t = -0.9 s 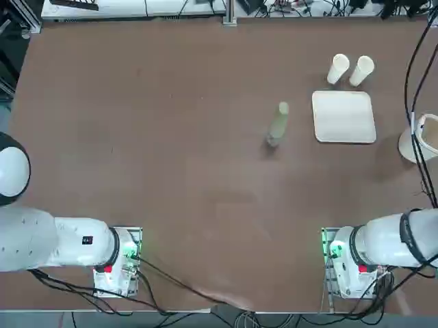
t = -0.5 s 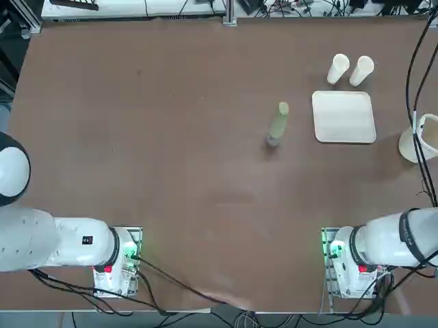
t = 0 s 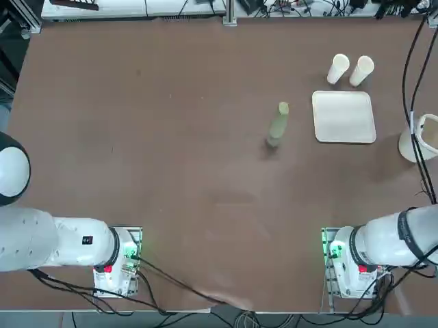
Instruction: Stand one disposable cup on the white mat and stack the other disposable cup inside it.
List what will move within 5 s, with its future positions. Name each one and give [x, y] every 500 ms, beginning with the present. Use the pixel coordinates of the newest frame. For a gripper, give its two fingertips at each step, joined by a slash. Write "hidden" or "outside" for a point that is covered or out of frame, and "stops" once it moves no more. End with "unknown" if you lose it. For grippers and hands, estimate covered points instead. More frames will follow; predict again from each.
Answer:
white disposable cup: [338, 68] [338, 68] [338, 68] [338, 68] [338, 68] [338, 68] [340, 76] [343, 90] [347, 105] [346, 110] [346, 112]
right gripper: [378, 18]/[404, 16] [359, 34]/[381, 32] [339, 50]/[358, 48] [330, 60]/[345, 58] [330, 64]/[342, 61] [331, 67]/[339, 65] [333, 76]/[339, 73] [336, 90]/[342, 87] [339, 104]/[345, 101] [339, 109]/[348, 106] [342, 97]/[356, 95]

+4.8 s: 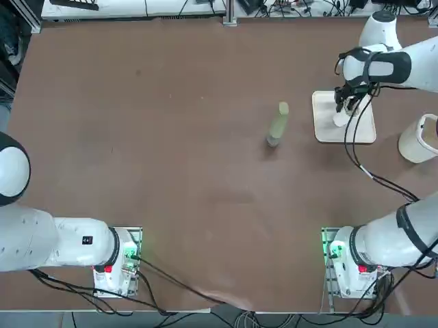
white disposable cup: hidden [362, 70] [362, 70] [362, 70] [362, 70] [363, 69] [367, 65] [370, 74] [365, 93] [362, 98] [358, 98]
right gripper: [338, 111]/[350, 109] [345, 83]/[362, 80] [349, 68]/[369, 65] [352, 65]/[370, 61] [350, 71]/[364, 68] [353, 71]/[362, 68] [359, 65]/[365, 62] [362, 73]/[368, 69] [356, 93]/[363, 90] [353, 97]/[360, 94] [349, 97]/[357, 94]

